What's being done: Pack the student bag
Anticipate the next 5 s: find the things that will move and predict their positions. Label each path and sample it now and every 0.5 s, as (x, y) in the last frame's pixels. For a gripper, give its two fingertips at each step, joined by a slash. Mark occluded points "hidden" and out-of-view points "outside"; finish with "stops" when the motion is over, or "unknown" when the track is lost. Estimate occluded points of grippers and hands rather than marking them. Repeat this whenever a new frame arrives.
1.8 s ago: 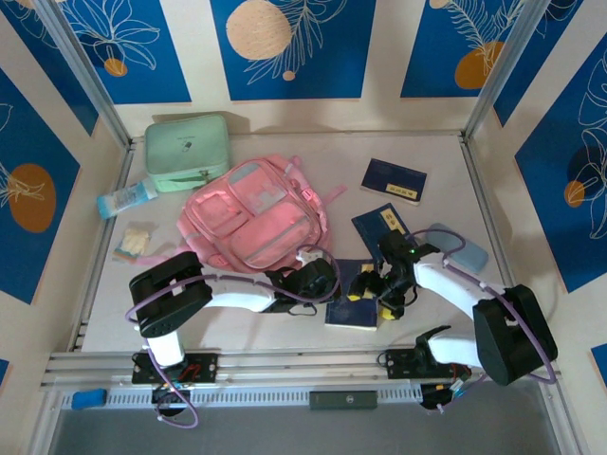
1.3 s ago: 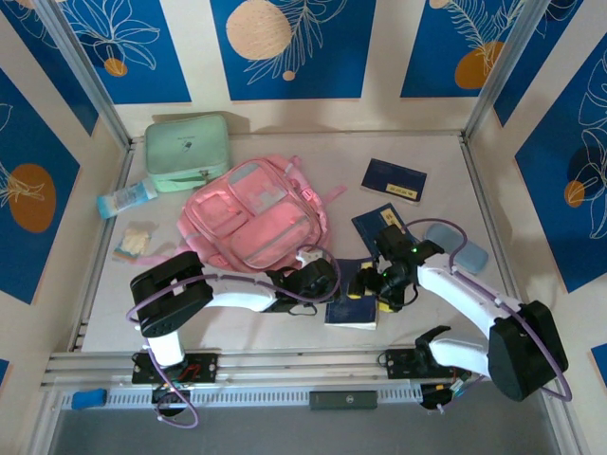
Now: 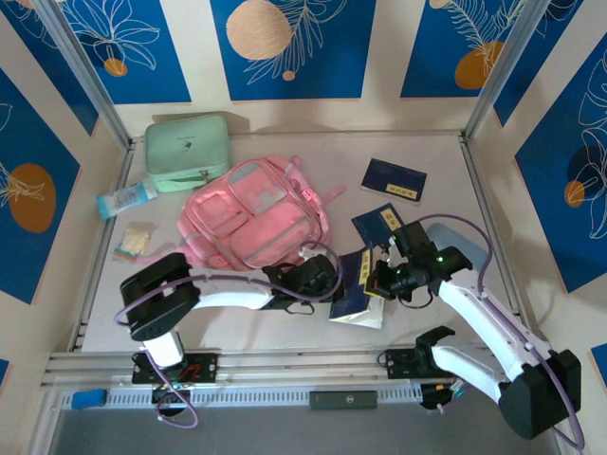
navy notebook with yellow label: (356, 288) (335, 259) (314, 229) (306, 215) (308, 210) (309, 211) (308, 215) (339, 213) (365, 224) stops
robot's left gripper: (323, 287)/(339, 287) (290, 252)/(312, 254) (273, 237)/(292, 236) (290, 228)/(299, 227) (295, 224)/(296, 224) (307, 218)/(308, 218) (300, 225)/(302, 224) (278, 240)/(293, 241) (270, 253)/(290, 264) (277, 242)/(295, 257) (286, 241)/(291, 245)
robot's right gripper: (369, 290)/(369, 290) (369, 260)/(369, 260) (334, 233)/(334, 233) (325, 230)/(325, 230) (323, 228)/(340, 233) (319, 228)/(327, 236) (327, 237)/(328, 238) (351, 233)/(353, 234) (373, 242)/(374, 243) stops

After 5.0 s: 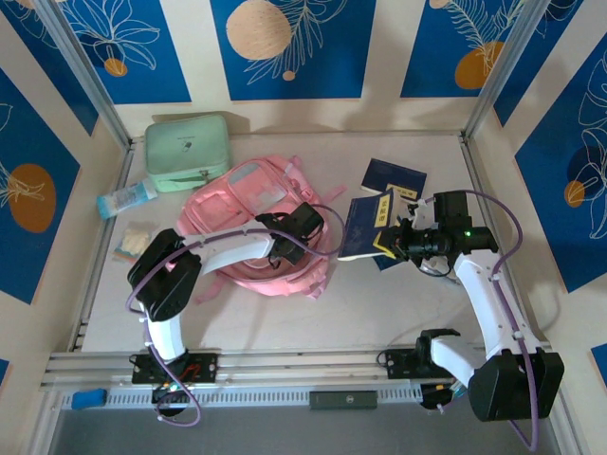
pink backpack: (256, 225) (259, 231) (261, 235) (262, 238) (263, 239) (263, 239) (263, 239) (263, 240) (263, 241) (265, 240) (271, 240)
navy notebook with yellow label: (367, 226) (351, 227) (327, 230) (296, 234) (276, 237) (272, 237) (270, 235) hidden hidden hidden hidden
robot's left gripper: (286, 241)/(290, 245) (277, 226)/(278, 227) (267, 203)/(268, 203) (266, 203)/(267, 204) (263, 205)/(264, 205) (265, 206)/(266, 207) (265, 207)/(266, 208) (274, 229)/(276, 230) (300, 266)/(317, 270) (332, 267)/(350, 268) (338, 266)/(358, 268)
robot's right gripper: (377, 243)/(378, 245) (372, 241)/(373, 242) (340, 263)/(341, 264) (300, 260)/(301, 261) (287, 244)/(297, 246) (296, 272)/(296, 272) (292, 239)/(292, 239) (336, 238)/(344, 239) (381, 231)/(394, 240) (395, 217)/(409, 229) (394, 210)/(407, 221)

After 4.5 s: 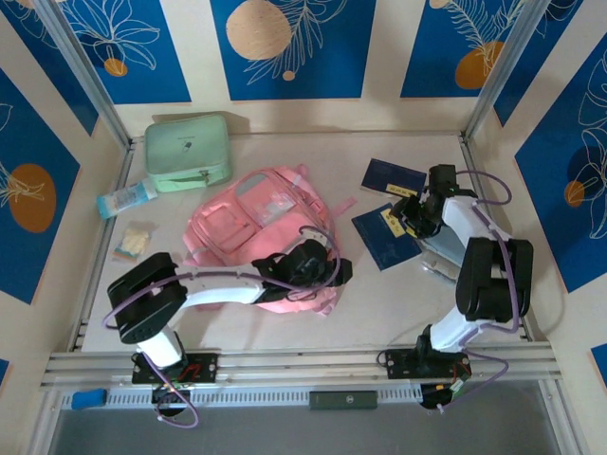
blue notebook with yellow label: (386, 236) (386, 236) (375, 247) (359, 257) (359, 258) (359, 257) (357, 256) (357, 255) (357, 255) (357, 254) (343, 249)
robot's left gripper: (331, 267)/(349, 268) (338, 266)/(359, 267) (292, 275)/(313, 277) (322, 264)/(345, 266) (340, 257)/(358, 259) (337, 261)/(350, 262) (336, 263)/(345, 264) (336, 263)/(343, 264) (336, 263)/(343, 264) (336, 263)/(343, 264) (337, 261)/(355, 262)
robot's right gripper: (395, 218)/(408, 229) (394, 210)/(407, 221) (383, 227)/(397, 238) (386, 244)/(400, 257) (377, 260)/(388, 271) (371, 266)/(382, 276) (368, 256)/(379, 266) (367, 265)/(380, 275) (365, 261)/(378, 270) (369, 264)/(372, 265) (375, 254)/(375, 254)

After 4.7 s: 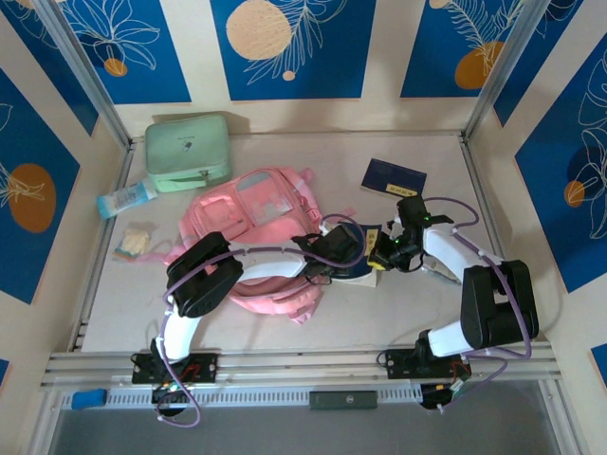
blue notebook with yellow label: (357, 254) (334, 246) (311, 238) (294, 234) (289, 230) (296, 216) (305, 209) (314, 211) (324, 213) (341, 216) (359, 218)
robot's left gripper: (336, 263)/(344, 264) (333, 251)/(354, 252) (276, 228)/(301, 228) (268, 238)/(286, 232) (276, 231)/(281, 229) (284, 222)/(285, 221) (295, 207)/(296, 206) (292, 214)/(293, 213) (272, 233)/(284, 233) (267, 254)/(285, 265) (275, 251)/(292, 266)
robot's right gripper: (371, 264)/(371, 264) (380, 240)/(380, 240) (347, 234)/(347, 234) (313, 240)/(313, 240) (315, 243)/(315, 243) (320, 238)/(334, 243) (319, 229)/(325, 238) (324, 232)/(325, 234) (346, 232)/(347, 233) (369, 236)/(370, 237) (374, 237)/(375, 237)

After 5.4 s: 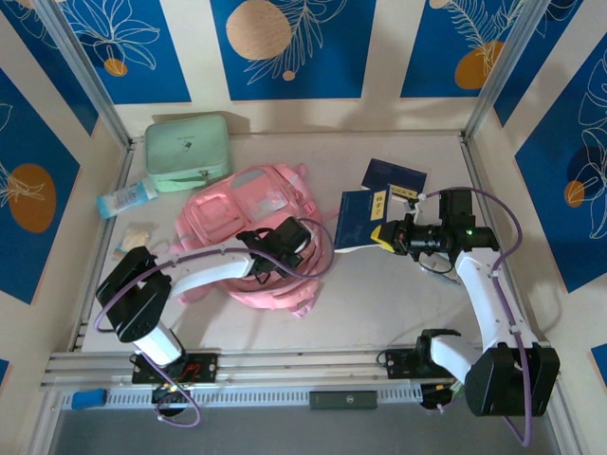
pink backpack: (251, 237) (256, 240) (261, 244) stops
blue notebook with yellow label: (362, 219) (353, 229) (298, 254) (282, 236) (279, 236) hidden hidden hidden hidden hidden hidden
robot's left gripper: (285, 252)/(285, 252) (273, 219)/(274, 220) (267, 211)/(268, 212) (265, 212)/(266, 212) (267, 213)/(268, 214) (267, 213)/(268, 214) (282, 235)/(287, 237) (300, 239)/(314, 245) (315, 223)/(331, 227) stops
robot's right gripper: (374, 236)/(375, 237) (366, 246)/(367, 247) (313, 263)/(314, 264) (290, 245)/(296, 248) (298, 272)/(298, 272) (297, 251)/(298, 251) (350, 234)/(359, 238) (398, 207)/(411, 220) (416, 186)/(428, 198) (414, 198)/(424, 208) (414, 198)/(417, 202)

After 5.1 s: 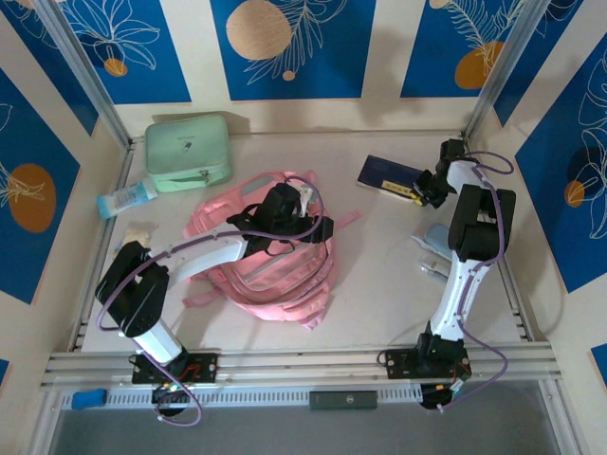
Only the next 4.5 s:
navy notebook with yellow label: (391, 179) (386, 185) (382, 195) (382, 195) (382, 195) (378, 198) (371, 201) (368, 203) stops
robot's left gripper: (312, 223)/(330, 226) (311, 222)/(330, 225) (309, 224)/(329, 226) (317, 229)/(336, 229) (325, 228)/(344, 226) (334, 219)/(353, 213) (346, 214)/(364, 209) (344, 217)/(352, 215) (341, 216)/(344, 215) (339, 214)/(342, 213)
robot's right gripper: (414, 198)/(417, 200) (410, 197)/(410, 197) (385, 239)/(385, 239) (395, 207)/(404, 217) (404, 186)/(417, 197) (391, 202)/(406, 213) (385, 208)/(399, 219) (377, 210)/(391, 222) (373, 203)/(385, 216) (371, 203)/(378, 212)

